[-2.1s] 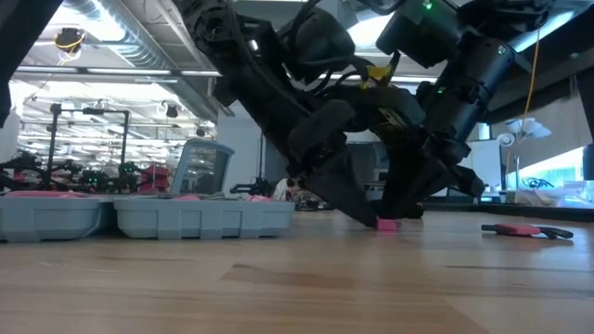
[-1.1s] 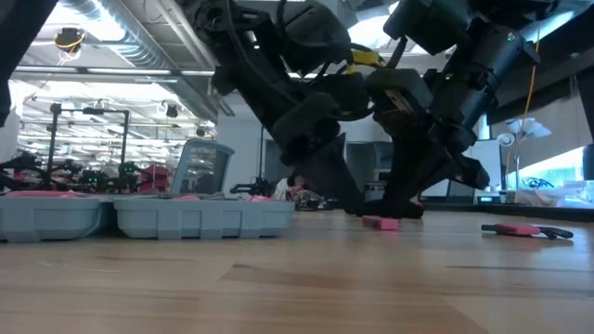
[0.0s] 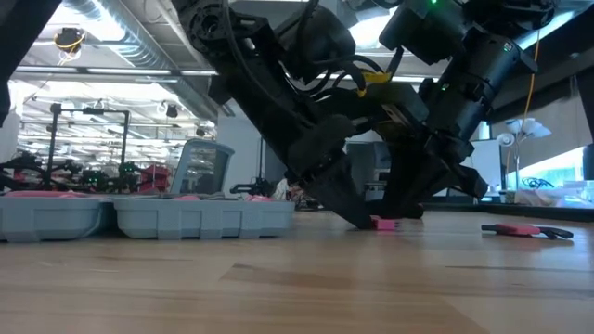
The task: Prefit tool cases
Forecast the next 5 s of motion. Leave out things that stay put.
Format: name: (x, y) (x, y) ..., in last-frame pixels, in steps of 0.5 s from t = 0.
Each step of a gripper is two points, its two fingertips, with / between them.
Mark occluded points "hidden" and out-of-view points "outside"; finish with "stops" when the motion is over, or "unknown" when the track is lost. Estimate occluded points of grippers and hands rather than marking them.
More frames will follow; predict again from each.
robot's left gripper: (365, 229)/(365, 229) (351, 229)/(351, 229) (294, 184)/(294, 184) (245, 102)/(245, 102) (235, 97)/(235, 97) (233, 93)/(233, 93) (235, 96)/(235, 96) (232, 97)/(232, 97) (227, 101)/(227, 101) stops
robot's right gripper: (385, 221)/(385, 221) (381, 217)/(381, 217) (387, 176)/(388, 178) (372, 187)/(367, 191) (386, 204)/(378, 201) (401, 226)/(384, 219) (390, 225)/(378, 219) (375, 220)/(381, 220) (377, 220)/(375, 219) (385, 237)/(381, 231) (391, 228)/(384, 225)

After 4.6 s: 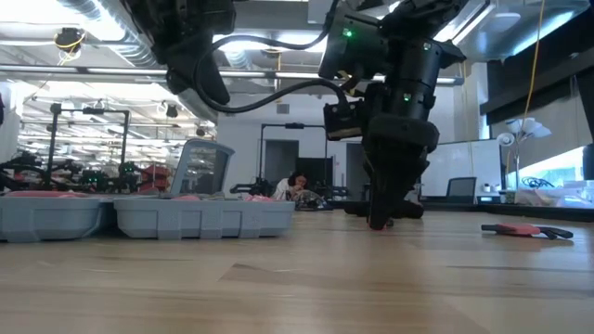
pink screwdriver bit holder: (380, 223) (379, 223) (358, 222) (342, 222) stops
robot's left gripper: (226, 102)/(226, 102) (226, 102)/(226, 102) (226, 102)/(226, 102) (222, 105)/(222, 105) (216, 110)/(216, 110) stops
robot's right gripper: (387, 238)/(383, 232) (390, 228)/(384, 225) (386, 234)/(386, 230) (388, 231)/(388, 228) (365, 207)/(353, 202) (354, 213)/(338, 209) (349, 229)/(328, 224) (358, 232)/(336, 226) (359, 232)/(337, 226) stops

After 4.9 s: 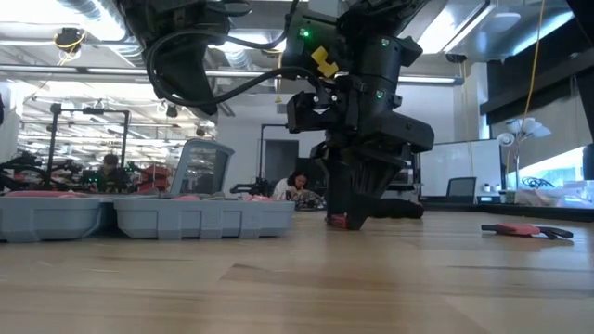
pink screwdriver bit holder: (338, 221) (329, 207) (297, 170) (251, 133) (226, 197) (232, 197) (231, 197) (232, 199) (232, 199) (232, 199) (251, 199)
open gray tool case: (139, 217) (139, 217) (139, 217) (139, 217) (139, 217) (139, 217) (139, 217) (139, 217) (139, 217) (139, 217) (152, 218)
robot's left gripper: (214, 112)/(214, 112) (213, 99)/(213, 99) (190, 69)/(190, 69) (181, 70)/(181, 70) (179, 71)/(179, 71) (177, 72)/(177, 72) (176, 73)/(176, 73) (176, 73)/(176, 73) (183, 84)/(183, 84) (124, 131)/(124, 131) (137, 208)/(137, 208)
robot's right gripper: (356, 232)/(340, 227) (362, 222)/(346, 219) (290, 150)/(281, 156) (261, 129)/(249, 141) (233, 192)/(226, 195) (240, 196)/(231, 196) (234, 194)/(226, 193) (237, 197)/(230, 192) (283, 191)/(283, 191) (296, 140)/(296, 140) (277, 135)/(277, 135)

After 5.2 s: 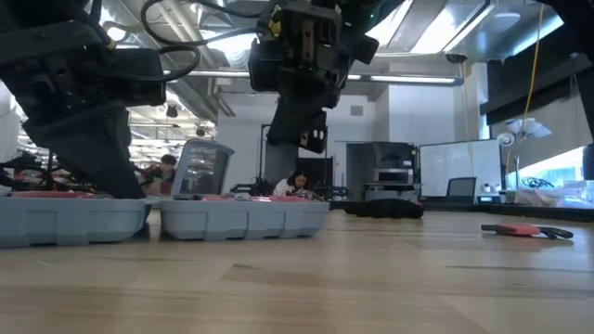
robot's left gripper: (136, 210)/(136, 210) (135, 215)/(135, 215) (135, 216)/(135, 216) (135, 216)/(135, 216) (137, 214)/(137, 214) (139, 213)/(139, 213) (138, 213)/(138, 213) (140, 212)/(140, 212) (141, 205)/(141, 205) (157, 202)/(157, 202) (168, 197)/(168, 197)
robot's right gripper: (276, 141)/(276, 141) (260, 187)/(260, 187) (278, 203)/(278, 203) (264, 208)/(264, 208) (253, 173)/(253, 173) (250, 174)/(250, 174) (247, 220)/(247, 220) (257, 182)/(257, 182) (264, 203)/(264, 203) (369, 127)/(369, 127) (556, 164)/(544, 166)

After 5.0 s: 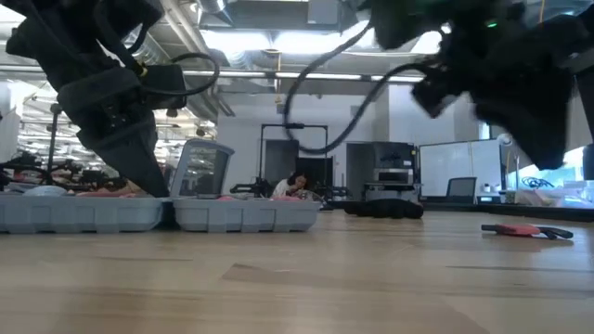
hex key set in pink holder: (525, 231) (525, 231) (525, 231) (518, 231) (476, 228) (449, 226) (449, 226) (447, 224) stops
robot's left gripper: (168, 197)/(168, 197) (168, 200)/(168, 200) (172, 202)/(172, 202) (176, 200)/(176, 200) (174, 199)/(174, 199) (187, 190)/(187, 190) (163, 202)/(163, 202) (162, 203)/(162, 203) (158, 204)/(158, 204) (162, 204)/(162, 204) (163, 203)/(163, 203)
robot's right gripper: (556, 164)/(544, 166) (524, 206)/(524, 206) (537, 213)/(537, 213) (530, 236)/(530, 236) (446, 215)/(446, 215) (411, 141)/(410, 141) (422, 155)/(459, 166) (411, 207)/(476, 217) (421, 224)/(479, 229) (416, 223)/(476, 229) (411, 219)/(465, 226)

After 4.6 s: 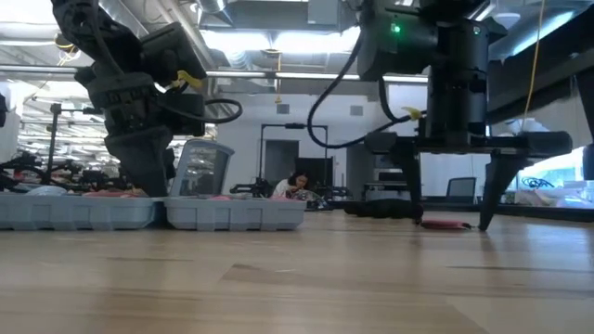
hex key set in pink holder: (445, 225) (444, 224) (439, 224) (438, 224) (437, 224) (441, 222) (452, 220) (454, 219) stops
open gray tool case: (150, 212) (150, 212) (151, 212) (167, 211) (182, 211) (191, 211) stops
robot's left gripper: (163, 204)/(163, 204) (163, 203)/(163, 203) (163, 203)/(163, 203) (166, 202)/(166, 202) (178, 199)/(178, 199) (236, 155)/(236, 155) (223, 105)/(223, 105) (215, 115)/(215, 115) (214, 115)/(214, 115) (213, 116)/(213, 116) (209, 121)/(209, 121)
robot's right gripper: (425, 224)/(484, 229) (408, 217)/(460, 224) (407, 220)/(454, 223) (418, 229)/(458, 227) (433, 240)/(448, 238) (442, 227)/(453, 223) (424, 197)/(424, 197) (435, 202)/(461, 199) (418, 206)/(466, 202) (448, 217)/(449, 217) (456, 203)/(456, 203)

